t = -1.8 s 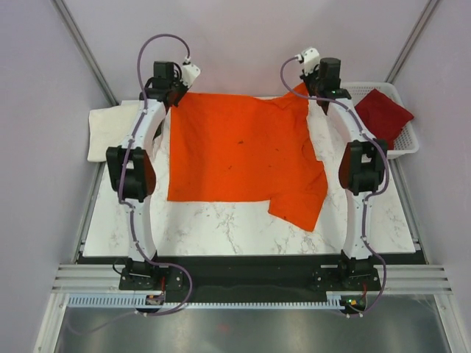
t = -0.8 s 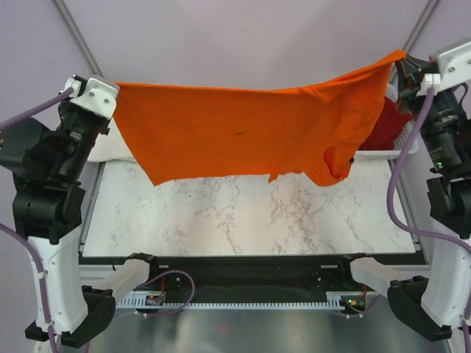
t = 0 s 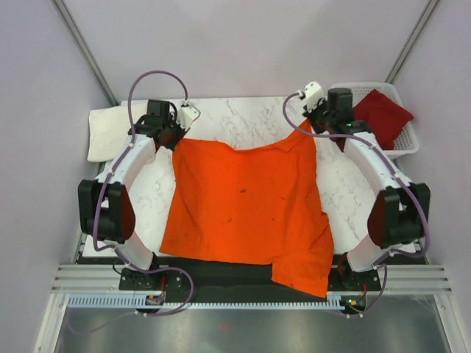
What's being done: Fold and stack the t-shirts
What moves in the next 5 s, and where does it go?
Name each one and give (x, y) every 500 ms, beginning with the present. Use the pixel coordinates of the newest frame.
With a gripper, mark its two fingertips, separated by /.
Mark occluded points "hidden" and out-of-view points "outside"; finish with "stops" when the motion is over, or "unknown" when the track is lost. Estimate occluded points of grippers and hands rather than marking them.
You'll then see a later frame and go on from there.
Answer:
orange t-shirt: (250, 206) (249, 188) (248, 182) (247, 180) stops
robot's left gripper: (176, 141)/(176, 141) (181, 131)/(181, 131) (180, 124)/(180, 124) (174, 125)/(174, 125) (174, 131)/(174, 131) (172, 126)/(172, 126) (171, 121)/(171, 121) (171, 119)/(171, 119) (171, 120)/(171, 120) (169, 120)/(169, 120) (170, 125)/(170, 125)
robot's right gripper: (311, 120)/(311, 120) (296, 110)/(296, 110) (296, 111)/(296, 111) (300, 107)/(300, 107) (292, 111)/(292, 111) (301, 109)/(301, 109) (304, 106)/(304, 106) (305, 107)/(305, 107) (305, 108)/(305, 108) (288, 120)/(291, 117) (295, 109)/(304, 104)

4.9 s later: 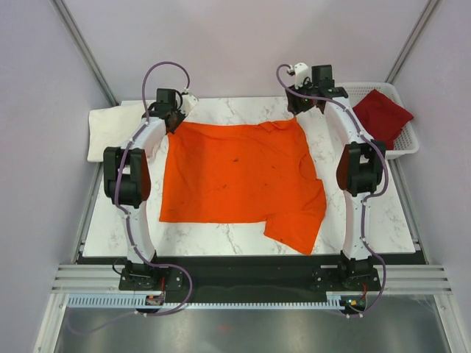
robot's left gripper: (170, 124)/(170, 124) (167, 131)/(167, 131) (167, 133)/(167, 133) (168, 133)/(168, 133) (170, 133)/(170, 133) (172, 130)/(172, 130) (178, 134)/(178, 134) (181, 140)/(181, 140) (182, 155)/(182, 155) (181, 150)/(181, 150) (181, 147)/(181, 147)
robot's right gripper: (289, 110)/(298, 104) (300, 124)/(307, 122) (300, 131)/(300, 131) (317, 108)/(317, 108) (308, 110)/(313, 107) (293, 118)/(298, 115) (282, 109)/(289, 106) (283, 130)/(290, 127) (289, 144)/(296, 142) (291, 107)/(299, 104) (287, 120)/(296, 117)

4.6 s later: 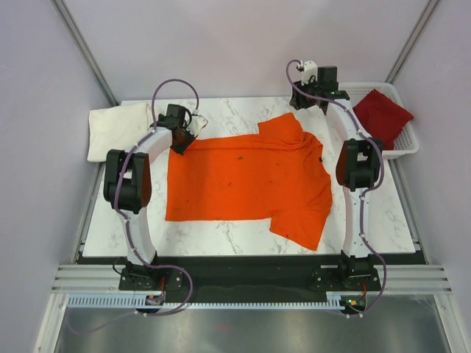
robot's left gripper: (181, 150)/(181, 150) (181, 147)/(181, 147) (181, 149)/(181, 149) (183, 149)/(183, 149) (182, 118)/(182, 118) (181, 120)/(181, 120) (175, 115)/(175, 115) (174, 136)/(174, 136) (169, 149)/(169, 149) (164, 131)/(171, 137) (180, 153)/(185, 157)
robot's right gripper: (290, 104)/(298, 101) (287, 120)/(296, 117) (285, 117)/(295, 113) (289, 114)/(289, 114) (301, 102)/(301, 102) (305, 101)/(305, 101) (313, 87)/(313, 87) (314, 116)/(314, 116) (317, 141)/(317, 141) (317, 132)/(323, 128) (317, 140)/(322, 139)

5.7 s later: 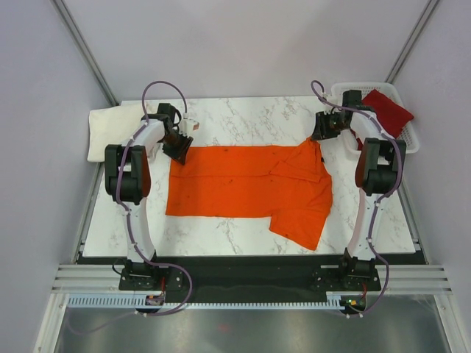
orange t-shirt: (252, 185) (252, 185) (250, 183) (249, 184) (249, 184) (249, 184) (249, 184) (249, 184) (250, 168) stops
robot's left gripper: (178, 161)/(184, 163) (175, 161)/(179, 163) (173, 159)/(177, 161) (173, 158)/(177, 159) (172, 157)/(176, 158) (173, 149)/(177, 151) (174, 146)/(178, 148) (176, 150)/(180, 151) (177, 135)/(181, 137) (173, 132)/(179, 134) (180, 167)/(185, 169)
robot's right gripper: (311, 140)/(316, 139) (314, 139)/(314, 139) (318, 141)/(318, 141) (322, 148)/(322, 148) (323, 152)/(323, 152) (322, 146)/(328, 145) (308, 142)/(312, 141) (308, 152)/(312, 151) (306, 136)/(311, 134) (299, 125)/(308, 120) (282, 143)/(288, 137)

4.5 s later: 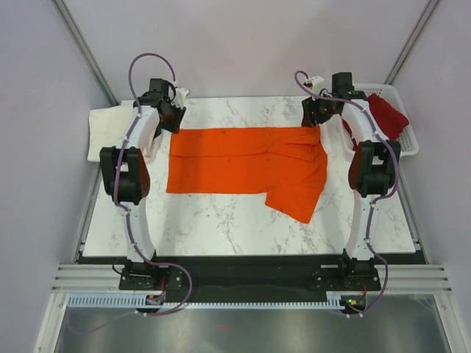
robot's left gripper: (173, 130)/(179, 133) (180, 167)/(185, 169) (180, 167)/(185, 169) (180, 167)/(185, 169) (180, 164)/(185, 166) (180, 163)/(185, 165) (181, 145)/(186, 147) stops
robot's right gripper: (301, 126)/(310, 120) (282, 142)/(288, 136) (277, 145)/(283, 139) (277, 145)/(277, 145) (274, 157)/(274, 157) (272, 167)/(274, 164) (301, 151)/(305, 149) (304, 172)/(308, 170) (306, 171)/(311, 169) stops

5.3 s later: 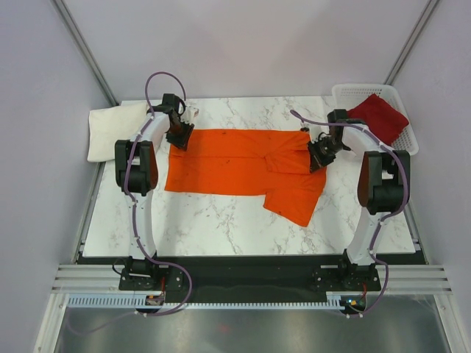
robot's left gripper: (181, 148)/(186, 150) (181, 148)/(186, 150) (180, 148)/(185, 149) (180, 147)/(185, 149) (178, 146)/(184, 148) (179, 141)/(184, 144) (177, 129)/(185, 133) (183, 168)/(190, 170) stops
robot's right gripper: (311, 171)/(311, 171) (310, 174)/(310, 174) (303, 177)/(303, 177) (310, 150)/(314, 148) (305, 149)/(310, 147) (307, 134)/(312, 132) (301, 133)/(306, 129) (273, 156)/(276, 151) (268, 163)/(271, 158) (269, 161)/(270, 159) (265, 160)/(265, 160)

